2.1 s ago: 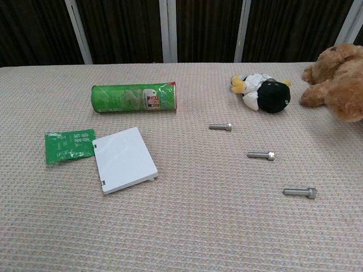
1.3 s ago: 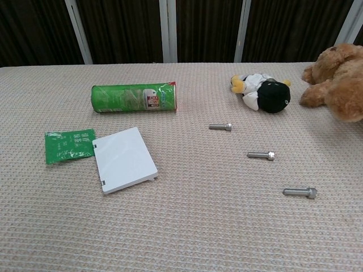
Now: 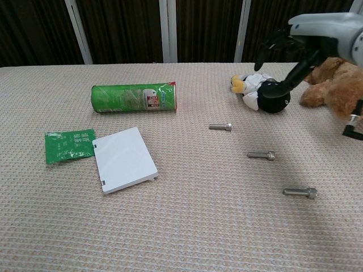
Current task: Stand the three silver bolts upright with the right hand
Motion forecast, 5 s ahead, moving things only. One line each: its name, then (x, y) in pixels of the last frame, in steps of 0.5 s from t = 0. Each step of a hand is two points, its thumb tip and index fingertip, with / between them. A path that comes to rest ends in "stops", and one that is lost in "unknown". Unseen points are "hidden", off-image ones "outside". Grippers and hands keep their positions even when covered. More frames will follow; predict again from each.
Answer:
right hand: (264, 95)/(256, 69) (214, 104)/(211, 86) (208, 115)/(205, 98) (206, 124)/(205, 107) (208, 126)/(208, 112) (210, 129)/(210, 117) (216, 131)/(214, 120) (212, 131)/(212, 122) (216, 131)/(217, 123) (213, 132)/(213, 125) (212, 131)/(213, 124)

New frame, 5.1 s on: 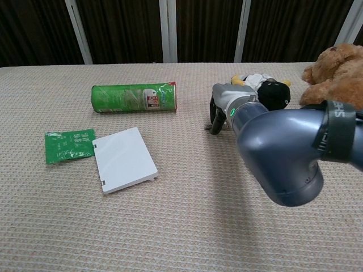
silver bolt: (217, 128) (216, 128) (216, 127) (217, 127) (216, 126) (216, 124) (216, 121) (217, 118) (218, 117) stops
right hand: (212, 131)/(213, 124) (207, 132)/(208, 124) (207, 132)/(207, 124) (209, 131)/(209, 124) (208, 131)/(208, 123) (208, 126)/(208, 119) (209, 121)/(209, 114) (212, 116)/(213, 109) (214, 113)/(217, 107) stops

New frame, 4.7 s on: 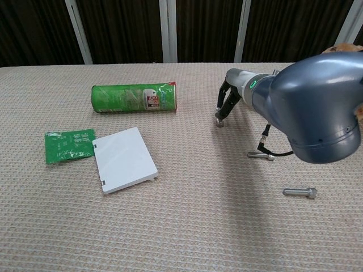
right hand: (216, 114)/(219, 108) (217, 114)/(220, 108) (218, 114)/(221, 108) (219, 114)/(221, 108) (220, 114)/(221, 108) (222, 113)/(220, 95) (244, 94)/(238, 66) (242, 125)/(237, 100) (245, 135)/(241, 119) (247, 146)/(243, 131) (248, 152)/(245, 139)

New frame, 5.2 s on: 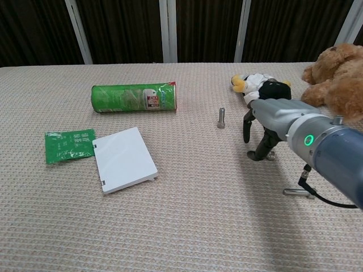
silver bolt: (262, 155) (262, 155) (262, 155) (262, 155) (262, 155) (262, 155) (261, 153) (260, 150) (258, 147) (256, 140) (259, 133)
right hand: (248, 154)/(246, 142) (247, 158)/(245, 146) (248, 158)/(247, 147) (250, 161)/(249, 151) (251, 160)/(251, 152) (252, 160)/(252, 152) (251, 156)/(252, 149) (250, 151)/(251, 144) (247, 147)/(249, 141) (250, 139)/(252, 132) (256, 130)/(259, 124)

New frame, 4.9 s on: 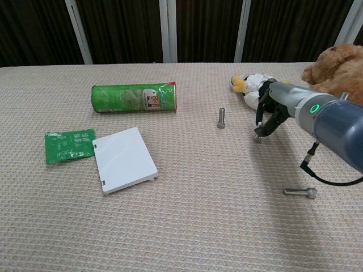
right hand: (255, 130)/(259, 124) (259, 128)/(261, 122) (259, 130)/(261, 124) (260, 131)/(261, 126) (263, 130)/(259, 118) (279, 120)/(270, 92) (316, 144)/(302, 109) (311, 182)/(300, 157) (304, 187)/(296, 172) (297, 196)/(287, 177) (293, 198)/(284, 177)

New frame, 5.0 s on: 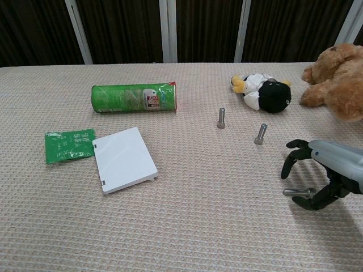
silver bolt: (301, 193) (301, 193) (301, 193) (301, 193) (301, 193) (302, 194) (297, 183) (295, 176) (294, 173) stops
right hand: (293, 198)/(284, 177) (293, 198)/(288, 185) (290, 198)/(288, 187) (288, 199)/(288, 189) (288, 198)/(290, 189) (290, 197)/(292, 189) (288, 185)/(291, 175) (289, 175)/(292, 165) (290, 171)/(293, 163) (291, 171)/(294, 163) (294, 169)/(293, 164)

